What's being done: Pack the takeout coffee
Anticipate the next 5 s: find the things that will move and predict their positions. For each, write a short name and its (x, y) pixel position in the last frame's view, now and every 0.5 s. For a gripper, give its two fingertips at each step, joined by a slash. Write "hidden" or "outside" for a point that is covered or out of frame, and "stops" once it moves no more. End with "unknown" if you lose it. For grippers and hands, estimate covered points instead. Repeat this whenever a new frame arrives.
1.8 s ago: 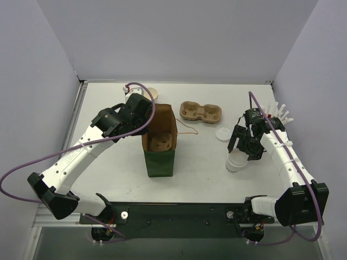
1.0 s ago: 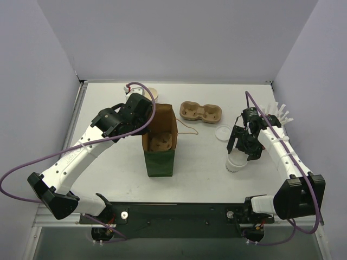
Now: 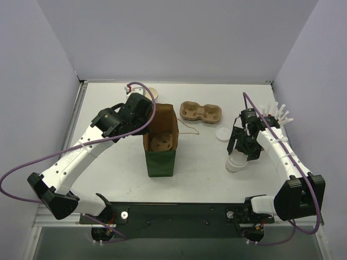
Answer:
green paper bag: (161, 141) (162, 141) (162, 141) (162, 141) (162, 141) (163, 141) (161, 140) (160, 140) (156, 140) (153, 138) (152, 138)
brown cardboard cup carrier: (161, 145) (162, 145) (162, 145) (161, 145) (161, 145) (162, 146) (159, 145) (158, 145) (155, 144) (151, 143) (151, 143)
robot's left gripper: (144, 128)/(144, 128) (145, 128)/(145, 128) (145, 128)/(145, 128) (145, 128)/(145, 128) (146, 128)/(146, 128) (148, 128)/(148, 128) (145, 126)/(145, 126) (145, 126)/(145, 126) (141, 125)/(141, 125) (138, 126)/(138, 126) (137, 126)/(137, 126)
robot's right gripper: (230, 154)/(244, 158) (228, 154)/(243, 159) (224, 153)/(240, 159) (220, 153)/(237, 157) (220, 152)/(237, 148) (224, 157)/(239, 147) (224, 155)/(238, 145) (224, 156)/(238, 146) (224, 157)/(238, 147) (224, 159)/(238, 150) (223, 158)/(236, 152)

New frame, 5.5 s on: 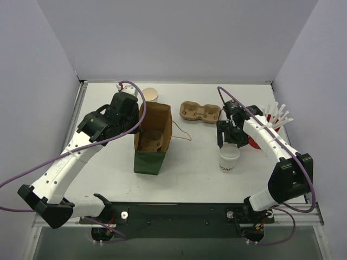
robot's right gripper: (221, 147)/(234, 147) (219, 148)/(233, 150) (218, 153)/(233, 156) (216, 153)/(236, 156) (218, 150)/(238, 155) (217, 156)/(237, 158) (216, 160)/(236, 160) stops

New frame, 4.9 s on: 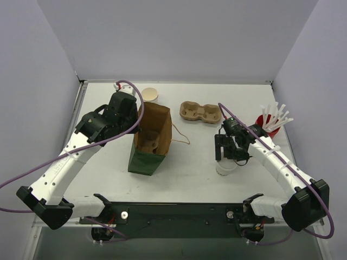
green paper bag: (150, 139) (150, 139) (154, 140) (163, 138) (167, 139) (180, 140) (190, 143) (192, 145) (191, 146) (188, 145) (187, 145)
white lidded coffee cup: (226, 164) (226, 164) (226, 153) (220, 136) (213, 128) (196, 129) (197, 134) (196, 144) (198, 144) (198, 143) (197, 141)
brown cardboard cup carrier: (147, 144) (147, 144) (150, 145) (160, 143) (164, 143) (176, 146) (188, 151) (190, 151) hidden hidden hidden
robot's left gripper: (137, 126)/(137, 126) (137, 126)/(137, 126) (139, 125)/(139, 125) (151, 123)/(151, 123) (158, 124)/(158, 124) (170, 124)/(170, 124) (179, 131)/(179, 131) (176, 134)/(176, 134) (164, 137)/(164, 137) (161, 137)/(161, 137) (159, 135)/(159, 135)
robot's right gripper: (218, 160)/(234, 160) (219, 160)/(233, 160) (221, 150)/(236, 151) (218, 129)/(233, 133) (216, 119)/(230, 124) (195, 122)/(208, 126) (193, 127)/(209, 130) (189, 138)/(205, 139) (190, 142)/(206, 142) (191, 141)/(207, 140) (189, 138)/(205, 137)

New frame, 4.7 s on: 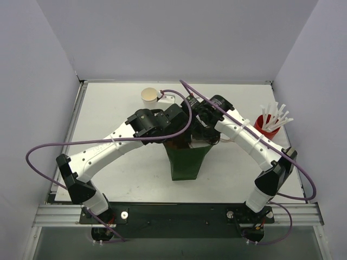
white lidded coffee cup: (198, 142) (195, 142) (189, 146) (187, 148) (185, 151) (184, 153) (185, 154) hidden hidden hidden hidden
robot's right gripper: (191, 141)/(207, 140) (184, 139)/(200, 137) (180, 143)/(196, 141) (176, 144)/(191, 142) (174, 148)/(190, 146) (175, 154)/(191, 152) (176, 156)/(191, 155) (177, 157)/(192, 156) (177, 159)/(192, 157) (177, 162)/(192, 160) (177, 163)/(192, 161)

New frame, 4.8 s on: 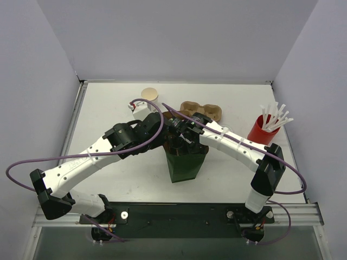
green paper bag: (185, 147) (185, 146) (184, 145) (184, 145) (184, 145) (181, 143) (177, 138) (166, 136) (156, 134) stops
white lidded coffee cup: hidden hidden hidden hidden (183, 152) (183, 139) (187, 128) (196, 142) (206, 156) (209, 164) (208, 165)
brown cardboard cup carrier: hidden hidden hidden hidden hidden hidden (175, 145) (163, 142) (151, 139) (151, 138) (147, 138)
robot's left gripper: (162, 138)/(162, 138) (162, 137)/(162, 137) (163, 137)/(163, 137) (164, 137)/(164, 137) (163, 137)/(163, 137) (159, 136)/(159, 136) (155, 133)/(155, 133) (145, 128)/(145, 128) (138, 124)/(138, 124) stops
robot's right gripper: (177, 163)/(192, 161) (177, 164)/(192, 161) (177, 164)/(191, 162) (177, 164)/(192, 161) (173, 152)/(188, 150) (176, 137)/(192, 137) (181, 128)/(197, 129) (207, 126)/(223, 129) (204, 158)/(219, 159) (201, 165)/(215, 164) (200, 165)/(214, 163)

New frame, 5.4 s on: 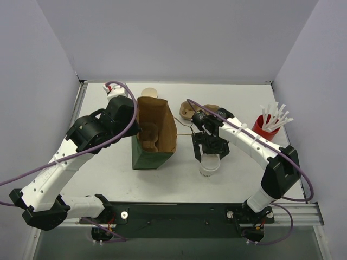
green paper bag: (154, 133) (155, 135) (157, 137) (156, 138) (156, 138) (157, 138) (155, 135) (160, 134) (166, 132) (178, 135) (192, 141)
white lidded coffee cup: (209, 164) (208, 164) (208, 164) (208, 164) (208, 164) (211, 165) (216, 153) (211, 136) (203, 121) (194, 119) (197, 129)
brown cardboard cup carrier: (147, 138) (150, 140) (152, 142) (151, 142) (151, 142) (152, 142) (150, 140) (155, 139) (162, 136) (173, 139) (187, 145)
robot's left gripper: (136, 125)/(136, 125) (137, 126)/(137, 126) (139, 128)/(139, 128) (139, 128)/(139, 128) (139, 128)/(139, 128) (140, 128)/(140, 128) (140, 124)/(140, 124) (148, 117)/(148, 117) (158, 115)/(158, 115) (167, 117)/(167, 117) (179, 130)/(179, 130)
robot's right gripper: (200, 161)/(217, 158) (204, 161)/(221, 160) (199, 159)/(217, 157) (199, 161)/(216, 159) (199, 161)/(215, 159) (201, 161)/(216, 160) (209, 146)/(225, 147) (214, 127)/(230, 129) (200, 114)/(215, 117) (191, 110)/(206, 114) (192, 126)/(207, 128)

